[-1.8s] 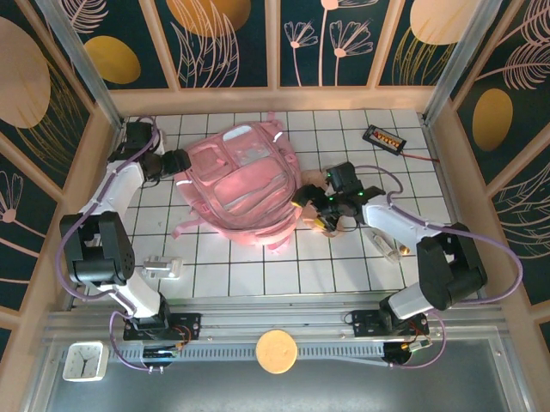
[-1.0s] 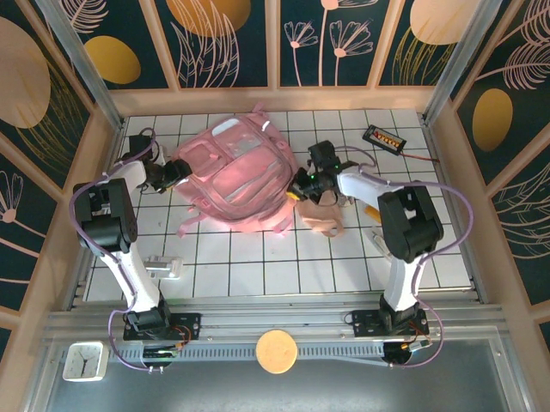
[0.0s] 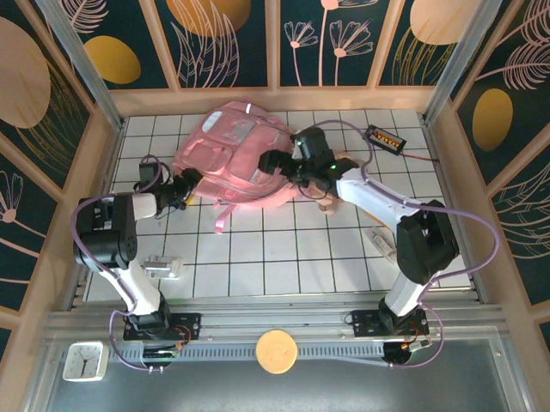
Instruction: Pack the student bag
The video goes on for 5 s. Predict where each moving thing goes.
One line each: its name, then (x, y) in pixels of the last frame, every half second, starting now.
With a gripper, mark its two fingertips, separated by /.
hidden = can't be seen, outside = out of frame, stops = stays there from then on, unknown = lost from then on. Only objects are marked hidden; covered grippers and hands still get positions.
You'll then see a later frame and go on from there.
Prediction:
pink backpack: (242, 155) (245, 153) (254, 148) (260, 145) stops
beige fabric pouch: (330, 182) (331, 179) (338, 176) (343, 174) stops
grey patterned case: (357, 181) (358, 179) (365, 179) (370, 179) stops
robot's left gripper: (193, 195)/(202, 178) (210, 186)/(210, 185) (228, 171)/(228, 170) (230, 166)/(230, 165) (232, 166)/(232, 165) (233, 162)/(233, 162) stops
robot's right gripper: (261, 165)/(285, 174) (243, 190)/(260, 195) (244, 193)/(260, 199) (243, 184)/(255, 192) (238, 177)/(246, 186) (242, 176)/(251, 186) (244, 172)/(251, 180) (248, 179)/(252, 183) (251, 180)/(251, 180) (251, 177)/(253, 180) (248, 170)/(251, 174)

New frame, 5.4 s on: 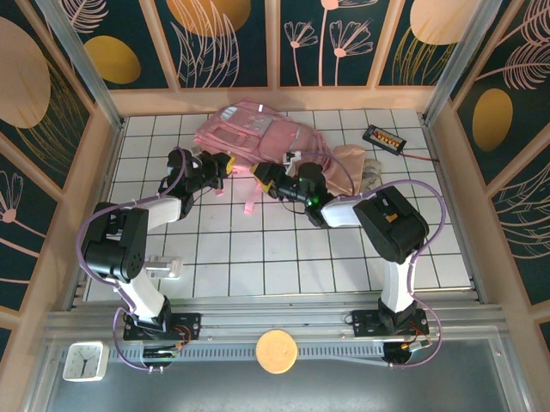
pink backpack: (262, 142) (262, 142) (263, 142) (256, 147) (249, 151) (245, 154) (241, 157) (238, 159) (236, 158) (234, 155) (244, 160)
robot's left gripper: (234, 159)/(234, 158) (234, 159)/(234, 158) (234, 156)/(234, 155) (235, 157)/(235, 156) (210, 165)/(210, 164) (187, 173)/(191, 158) (238, 202)/(244, 180) (251, 208)/(252, 202) (230, 199)/(231, 198) (205, 190)/(206, 189) (172, 162)/(191, 146)
robot's right gripper: (252, 170)/(257, 178) (248, 171)/(253, 178) (244, 173)/(250, 177) (252, 178)/(253, 178) (294, 194)/(295, 195) (289, 191)/(290, 191) (267, 201)/(268, 201) (258, 209)/(258, 209) (286, 194)/(287, 194) (284, 178)/(285, 178) (234, 207)/(235, 207)

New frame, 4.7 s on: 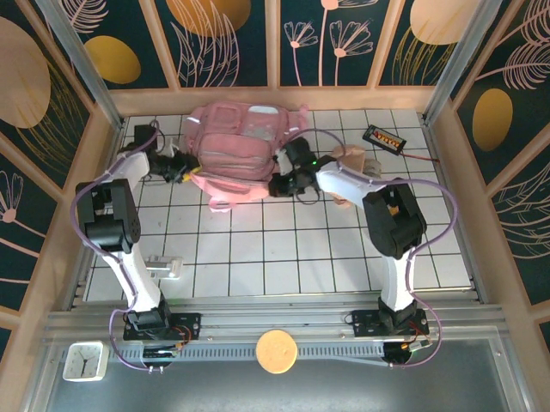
pink backpack: (240, 154) (245, 162) (246, 161) (246, 161) (246, 161) (245, 162) (243, 164) stops
robot's left gripper: (194, 174)/(200, 168) (180, 187)/(195, 167) (212, 212)/(218, 188) (218, 204)/(218, 202) (215, 203)/(216, 200) (202, 212)/(212, 189) (195, 183)/(212, 164) (198, 191)/(216, 172) (199, 192)/(217, 174) (200, 193)/(218, 175) (194, 163)/(223, 166)
robot's right gripper: (271, 193)/(271, 193) (230, 201)/(231, 201) (231, 206)/(232, 206) (244, 206)/(244, 206) (290, 192)/(291, 192) (296, 183)/(318, 187) (277, 167)/(294, 164) (280, 180)/(292, 173) (281, 184)/(290, 177) (283, 186)/(284, 185) (285, 193)/(285, 192)

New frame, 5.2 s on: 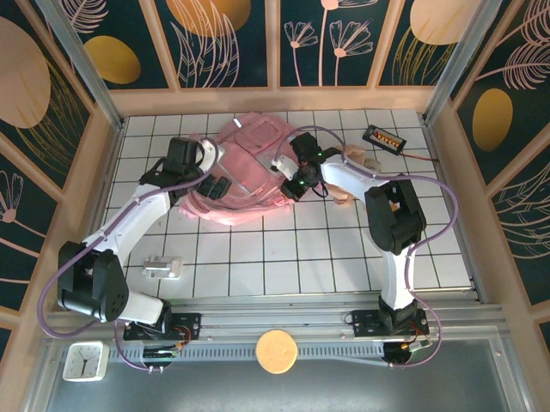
pink backpack: (243, 169) (245, 169) (245, 168) (247, 168) (249, 170) (251, 172) (253, 173) (255, 174) (255, 174) (250, 172) (248, 170)
beige fabric pouch: (345, 174) (345, 174) (345, 174) (345, 176) (345, 178) (345, 181) (345, 183) (345, 185) stops
robot's left gripper: (199, 166)/(224, 182) (213, 175)/(223, 202) (230, 185)/(233, 198) (237, 184)/(237, 184) (234, 175)/(235, 175) (233, 175)/(234, 176) (232, 173)/(232, 173) (230, 174)/(230, 174) (235, 172)/(235, 172) (229, 169)/(229, 170) (230, 166)/(231, 166)
robot's right gripper: (285, 193)/(286, 193) (285, 194)/(286, 193) (284, 193)/(285, 193) (289, 189)/(289, 189) (287, 190)/(287, 189) (278, 191)/(281, 190) (280, 191)/(280, 190) (275, 200)/(275, 200) (271, 195)/(271, 195) (249, 189)/(249, 189) (256, 178)/(256, 178)

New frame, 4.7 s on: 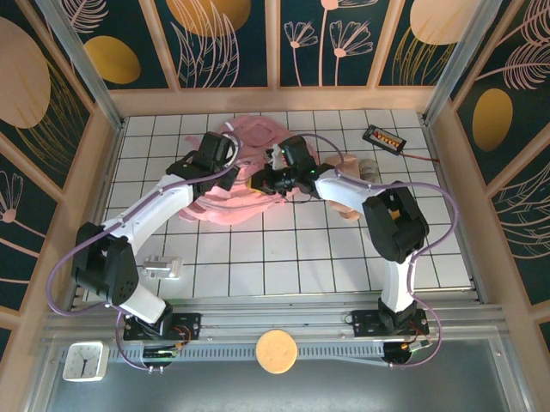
robot's left gripper: (225, 168)/(226, 168) (234, 167)/(234, 168) (243, 171)/(244, 171) (252, 166)/(252, 166) (263, 166)/(263, 166) (263, 167)/(264, 167) (263, 167)/(263, 167) (255, 164)/(269, 166) (236, 192)/(255, 190) (245, 199)/(257, 190) (247, 195)/(258, 185)
robot's right gripper: (249, 187)/(249, 187) (250, 188)/(250, 188) (240, 196)/(240, 196) (234, 191)/(240, 193) (257, 197)/(270, 200) (284, 156)/(295, 164) (274, 160)/(283, 167) (269, 158)/(270, 159) (265, 159)/(266, 160) stops

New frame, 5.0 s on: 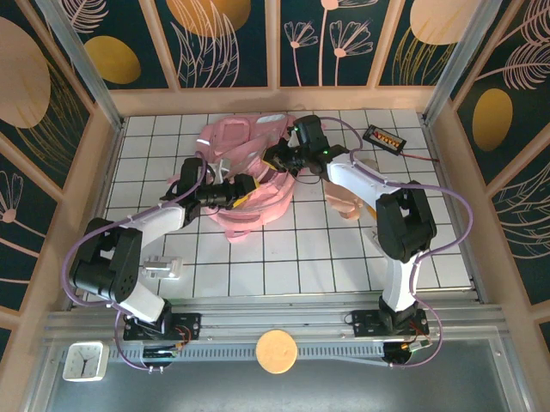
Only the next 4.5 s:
robot's left gripper: (247, 195)/(258, 185) (249, 190)/(257, 182) (251, 188)/(256, 184) (243, 187)/(250, 184) (240, 187)/(243, 186) (239, 190)/(240, 190) (222, 192)/(222, 192) (225, 189)/(225, 189) (226, 189)/(226, 189) (218, 188)/(219, 188)
robot's right gripper: (263, 160)/(263, 161) (259, 157)/(260, 158) (257, 158)/(258, 159) (252, 159)/(253, 160) (247, 160)/(248, 160) (248, 162)/(249, 162) (264, 167)/(265, 168) (255, 159)/(261, 165) (237, 171)/(237, 171) (254, 169)/(255, 170)

